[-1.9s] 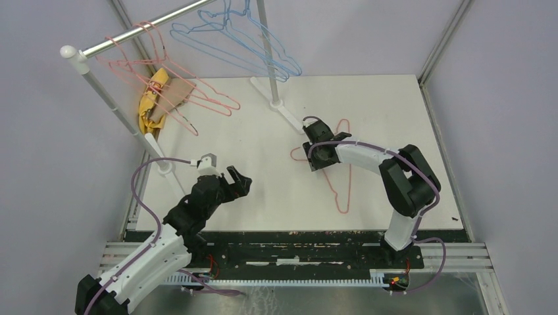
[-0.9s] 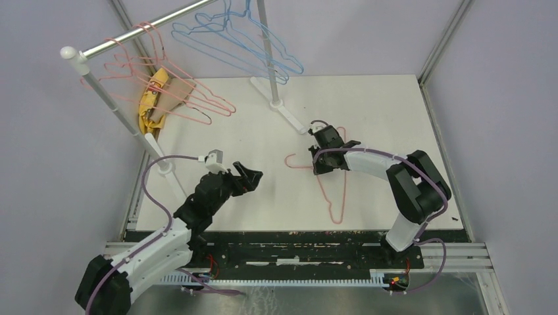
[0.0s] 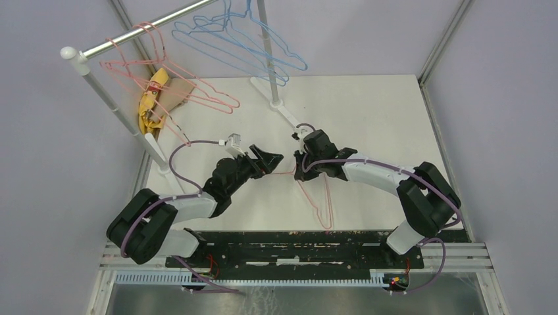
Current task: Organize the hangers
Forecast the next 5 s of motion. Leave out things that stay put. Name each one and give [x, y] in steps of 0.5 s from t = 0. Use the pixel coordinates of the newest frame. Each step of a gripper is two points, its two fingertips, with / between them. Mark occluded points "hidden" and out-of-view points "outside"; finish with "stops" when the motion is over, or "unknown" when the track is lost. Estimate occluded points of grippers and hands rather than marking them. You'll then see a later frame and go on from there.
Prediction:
pink wire hanger: [315, 181] [312, 181] [309, 182] [310, 180] [313, 179] [313, 178] [311, 178] [310, 173] [307, 171] [306, 174] [305, 178]
robot's left gripper: [270, 160]/[282, 155] [267, 156]/[280, 153] [258, 161]/[273, 156] [256, 165]/[270, 161] [252, 171]/[266, 165] [251, 171]/[265, 166] [248, 172]/[262, 166] [246, 176]/[261, 171] [252, 176]/[267, 170] [259, 168]/[274, 163] [277, 159]/[280, 158]
robot's right gripper: [295, 177]/[295, 177] [295, 176]/[295, 176] [292, 176]/[295, 175] [292, 186]/[294, 185] [292, 188]/[300, 183] [295, 187]/[302, 183] [297, 184]/[298, 183] [300, 178]/[300, 178] [295, 173]/[295, 173] [294, 177]/[294, 177] [293, 183]/[293, 183]

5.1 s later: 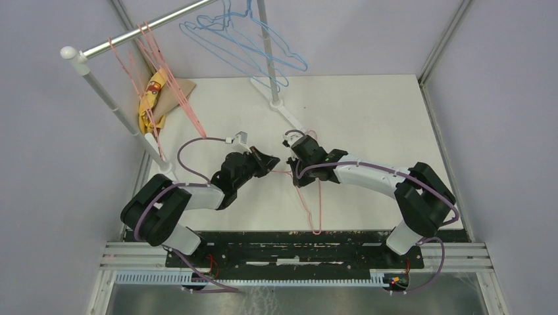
pink wire hanger: [304, 179] [296, 172] [287, 157] [285, 155] [284, 153] [285, 155] [277, 157] [271, 141] [243, 120] [215, 84] [204, 57]
robot's left gripper: [279, 159]/[279, 159] [272, 151]/[272, 151] [261, 137]/[261, 137] [259, 138]/[259, 138] [256, 137]/[256, 136] [240, 151]/[259, 146] [237, 157]/[257, 153] [235, 154]/[255, 150] [229, 159]/[249, 155] [226, 163]/[248, 160] [226, 163]/[248, 160]
robot's right gripper: [294, 183]/[294, 183] [293, 188]/[310, 179] [294, 200]/[312, 188] [291, 197]/[308, 186] [296, 193]/[304, 189] [299, 193]/[307, 187] [291, 197]/[298, 190] [280, 180]/[287, 174] [252, 160]/[258, 152] [225, 128]/[231, 121] [213, 110]/[219, 103]

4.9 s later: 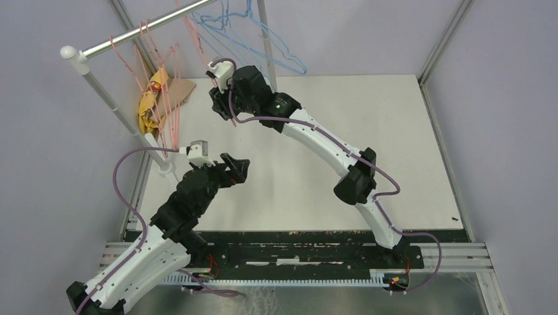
pink wire hanger: [204, 57] [205, 56] [235, 80] [257, 101] [262, 118] [260, 128] [261, 132] [253, 124] [248, 117] [237, 114] [225, 111]
robot's left gripper: [226, 163]/[248, 160] [227, 164]/[248, 161] [229, 162]/[250, 160] [236, 143]/[256, 140] [243, 124]/[260, 120] [248, 115]/[263, 111] [262, 115]/[262, 115] [256, 112]/[256, 112] [252, 107]/[252, 107] [249, 105]/[255, 103] [242, 119]/[258, 121]
robot's right gripper: [212, 109]/[219, 102] [210, 104]/[217, 97] [242, 124]/[248, 117] [267, 143]/[273, 136] [276, 161]/[282, 154] [271, 173]/[276, 165] [269, 175]/[274, 167] [274, 176]/[287, 156] [280, 171]/[294, 152] [288, 160]/[288, 160] [274, 148]/[274, 148]

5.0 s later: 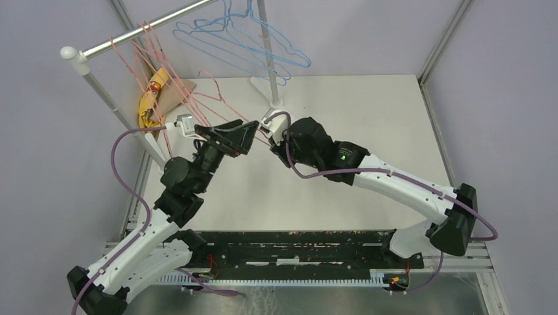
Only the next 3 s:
pink wire hanger: [225, 111] [212, 77] [202, 56] [193, 49] [198, 63] stops
robot's left gripper: [242, 119]/[258, 121] [250, 143]/[266, 148] [251, 150]/[268, 154] [251, 156]/[268, 161] [252, 160]/[270, 162] [248, 166]/[268, 165] [249, 171]/[270, 171]
robot's right gripper: [274, 149]/[274, 149] [258, 120]/[258, 120] [247, 99]/[247, 99] [235, 93]/[235, 93] [246, 117]/[265, 101] [284, 137]/[305, 124] [309, 157]/[331, 148]

